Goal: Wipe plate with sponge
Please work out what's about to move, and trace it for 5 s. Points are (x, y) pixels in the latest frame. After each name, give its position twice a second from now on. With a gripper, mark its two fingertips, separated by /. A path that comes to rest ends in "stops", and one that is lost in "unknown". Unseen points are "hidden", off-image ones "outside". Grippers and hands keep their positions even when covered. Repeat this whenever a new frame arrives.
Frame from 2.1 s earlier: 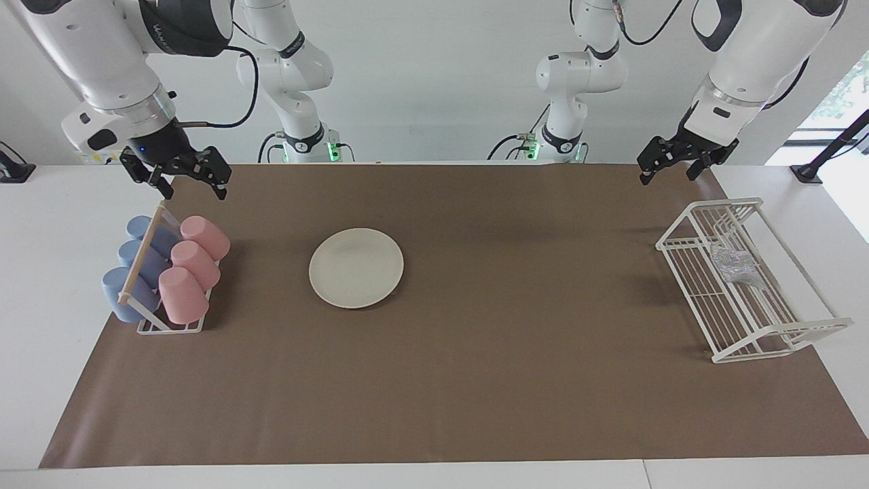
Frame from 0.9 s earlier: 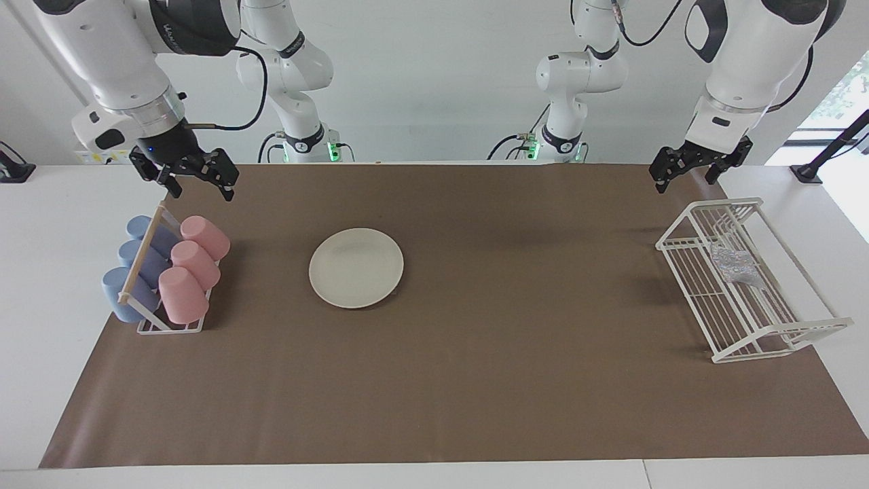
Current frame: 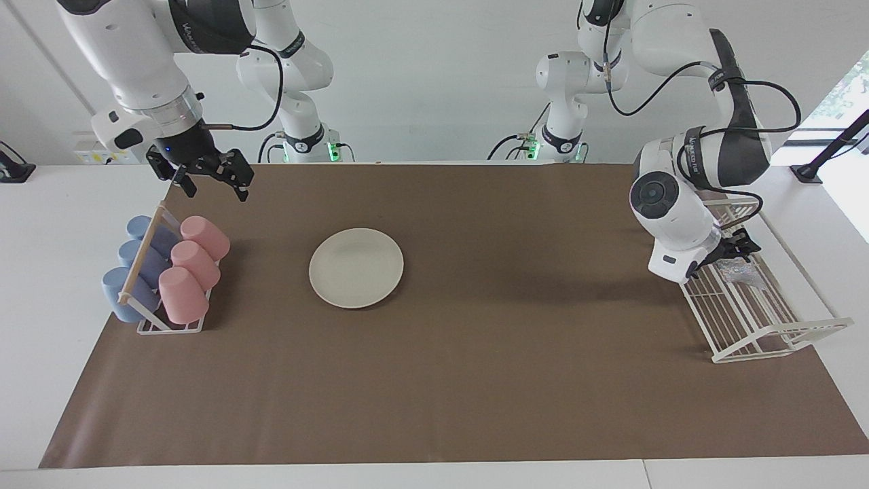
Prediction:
silvery mesh sponge: (735, 265) (735, 265) (737, 266) (728, 263) (646, 246) (582, 222) (536, 201) (513, 192) (501, 187) stops
robot's left gripper: (699, 273)/(746, 257) (714, 271)/(743, 261) (727, 267)/(730, 266) (718, 256)/(720, 255) (646, 244)/(648, 243) (589, 220)/(590, 220) (549, 196)/(549, 196) (528, 187)/(528, 188) (516, 178)/(516, 179) stops
robot's right gripper: (195, 194)/(243, 198) (225, 188)/(267, 201) (262, 177)/(291, 202) (319, 166)/(328, 198) (358, 163)/(365, 194) (405, 161)/(410, 195) (458, 174)/(464, 209) (486, 170)/(496, 202) (492, 176)/(503, 208) (486, 169)/(495, 202) (489, 170)/(498, 201)

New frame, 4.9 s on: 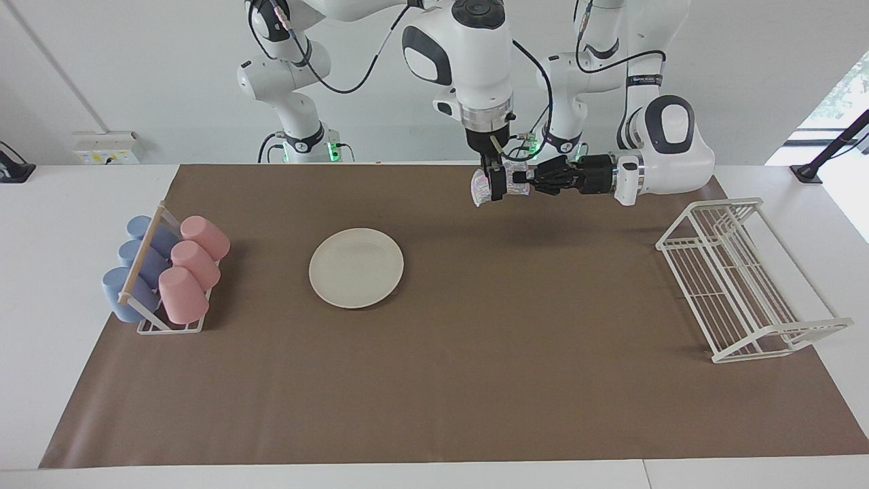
silvery mesh sponge: (500, 186) (500, 186) (501, 187) (500, 188) (491, 196) (456, 221) (418, 239) (390, 245) (383, 246) (380, 245) (383, 253)
robot's left gripper: (516, 178)/(516, 179) (516, 178)/(516, 180) (516, 178)/(516, 179) (517, 177)/(516, 181) (528, 170)/(524, 189) (549, 180)/(552, 196) (571, 181)/(590, 192) (574, 182)/(604, 192) (586, 180)/(617, 190) stops
robot's right gripper: (487, 168)/(497, 200) (490, 179)/(496, 201) (493, 188)/(494, 193) (492, 191)/(493, 194) (484, 202)/(485, 205) (439, 233)/(440, 237) (411, 242)/(411, 246) (374, 252)/(374, 255) (376, 250)/(376, 254) (373, 251)/(374, 254) (372, 261)/(372, 264)

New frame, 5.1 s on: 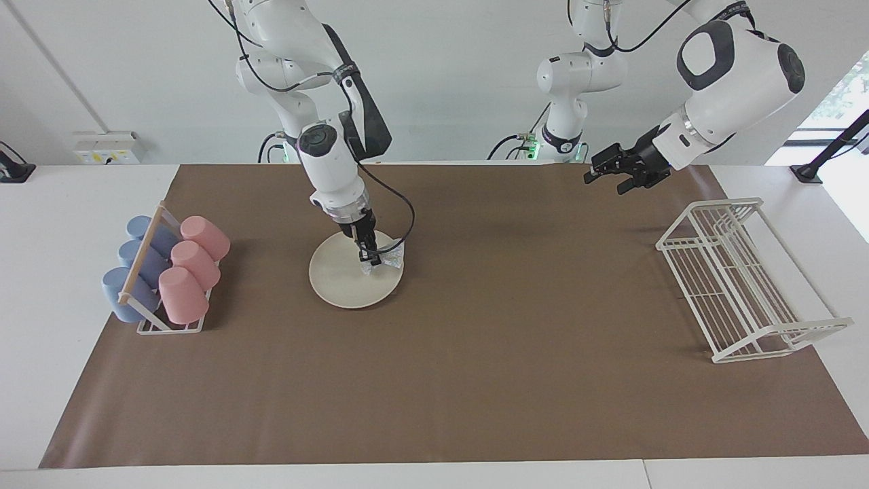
silvery mesh sponge: (384, 255) (373, 259) (353, 254) (341, 252) (350, 260) (379, 256) (365, 260) (343, 264) (368, 258) (395, 245) (421, 217)
robot's right gripper: (376, 261)/(376, 264) (366, 263)/(367, 266) (344, 258)/(345, 261) (332, 258)/(333, 261) (343, 265)/(344, 268) (373, 261)/(374, 264) (354, 266)/(355, 269) (334, 271)/(335, 273) (366, 263)/(366, 266) (382, 258)/(383, 261) (414, 223)/(414, 227)

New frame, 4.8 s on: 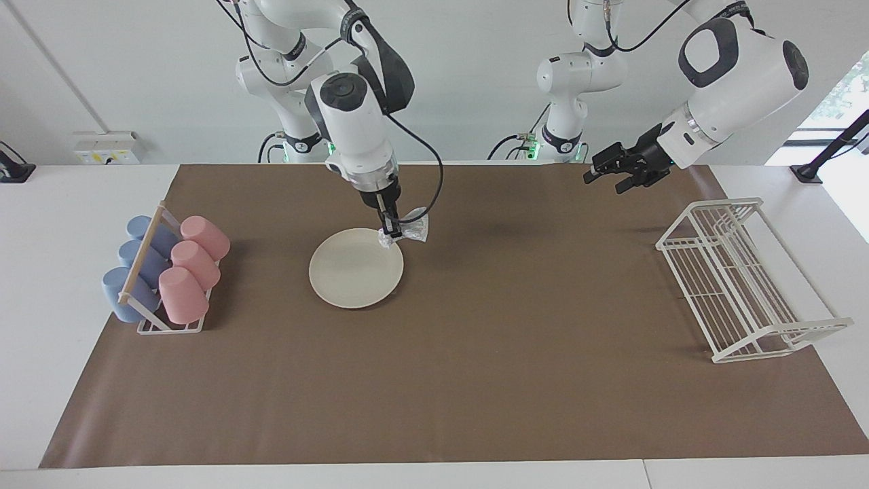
silvery mesh sponge: (405, 227) (452, 198) (459, 186) (459, 190) (458, 190) (458, 190) (461, 192) (483, 202) (521, 211) (553, 212) (593, 204)
robot's left gripper: (588, 180)/(617, 189) (558, 182)/(574, 197) (510, 173)/(519, 198) (476, 174)/(485, 199) (473, 181)/(476, 192) (473, 184)/(474, 185) (474, 184)/(475, 185) (496, 196)/(497, 197) (530, 204)/(531, 204) (547, 204)/(549, 204) (586, 192)/(588, 192)
robot's right gripper: (395, 234)/(396, 238) (442, 204)/(443, 207) (449, 192)/(450, 195) (449, 195)/(450, 198) (449, 195)/(449, 198) (449, 195)/(449, 198) (444, 178)/(448, 203) (404, 170)/(426, 194) (300, 185)/(340, 198) (262, 196)/(305, 202) (254, 215)/(299, 216)

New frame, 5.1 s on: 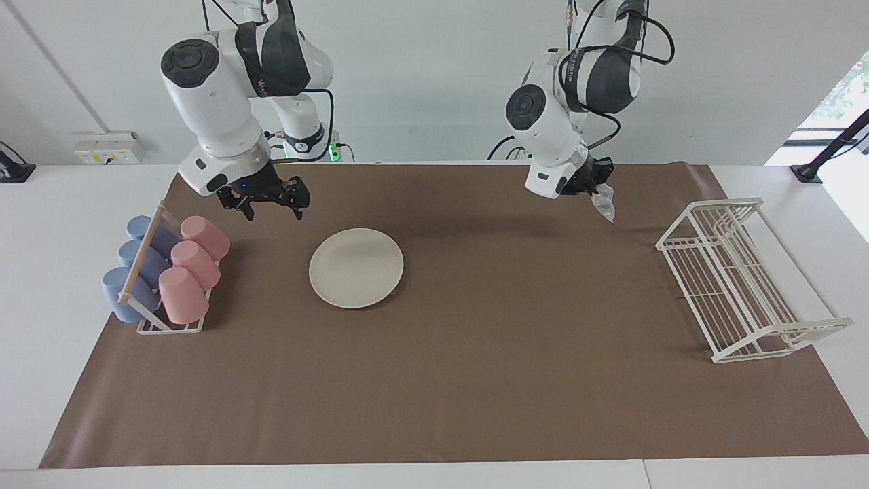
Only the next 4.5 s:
silvery mesh sponge: (603, 201) (657, 195) (706, 220) (734, 249) (737, 261) stops
robot's left gripper: (594, 192)/(596, 192) (641, 192)/(643, 191) (694, 222)/(696, 221) (723, 253)/(725, 252) (722, 260)/(724, 259) (711, 267)/(729, 256) (693, 273)/(730, 251) (685, 257)/(731, 236) (659, 232)/(700, 214) (636, 183)/(678, 174)
robot's right gripper: (253, 218)/(298, 218) (248, 221)/(295, 219) (226, 222)/(273, 222) (176, 200)/(225, 200) (168, 196)/(219, 194) stops

